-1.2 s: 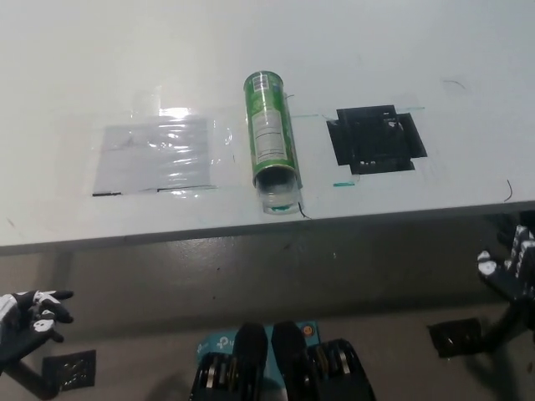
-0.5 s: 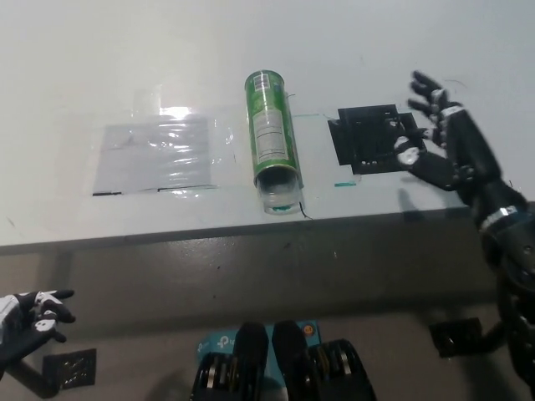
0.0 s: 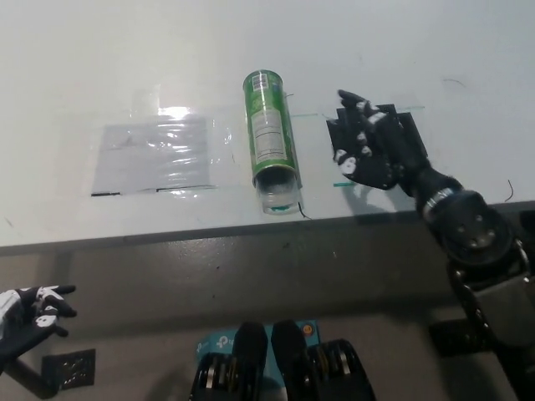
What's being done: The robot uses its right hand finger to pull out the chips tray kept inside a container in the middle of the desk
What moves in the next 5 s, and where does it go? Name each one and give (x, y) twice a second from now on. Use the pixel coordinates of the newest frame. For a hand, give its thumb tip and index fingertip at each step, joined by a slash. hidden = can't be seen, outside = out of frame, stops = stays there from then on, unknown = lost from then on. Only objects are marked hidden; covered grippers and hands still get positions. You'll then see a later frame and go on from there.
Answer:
clear plastic chips tray: (273, 159) (273, 159) (273, 159) (273, 159) (273, 159) (274, 158) (274, 161) (274, 170) (277, 183) (279, 194) (281, 203)
left robot hand: (68, 334)/(75, 288) (60, 324)/(68, 280) (55, 318)/(64, 275) (49, 308)/(58, 264) (47, 297)/(56, 254) (47, 292)/(56, 249) (45, 288)/(55, 245) (44, 285)/(56, 242) (44, 284)/(55, 242) (44, 286)/(55, 244) (44, 290)/(55, 247)
right robot hand: (337, 150)/(339, 92) (293, 144)/(280, 99) (287, 155)/(263, 122) (293, 172)/(265, 147) (288, 188)/(266, 169) (295, 201)/(280, 188) (297, 219)/(281, 195) (294, 238)/(273, 205) (303, 259)/(282, 225) (309, 274)/(287, 239) (314, 284)/(291, 249)

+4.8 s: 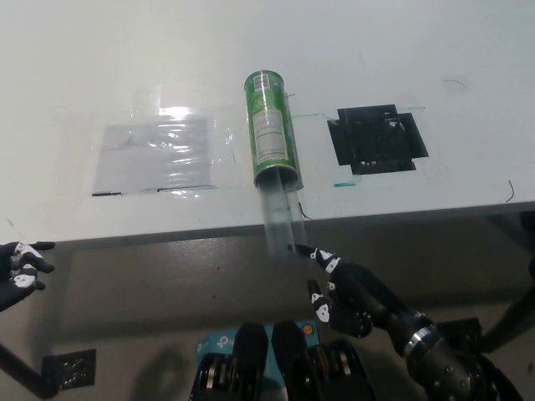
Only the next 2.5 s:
clear plastic chips tray: (280, 200) (282, 207) stops
left robot hand: (44, 287)/(54, 245) (43, 293)/(55, 251) (43, 299)/(55, 257) (45, 308)/(57, 266) (46, 316)/(59, 272) (48, 317)/(60, 272)
right robot hand: (312, 282)/(289, 246) (316, 288)/(294, 251) (313, 291)/(295, 251) (380, 227)/(364, 178) (463, 216)/(465, 162) (495, 244)/(512, 190)

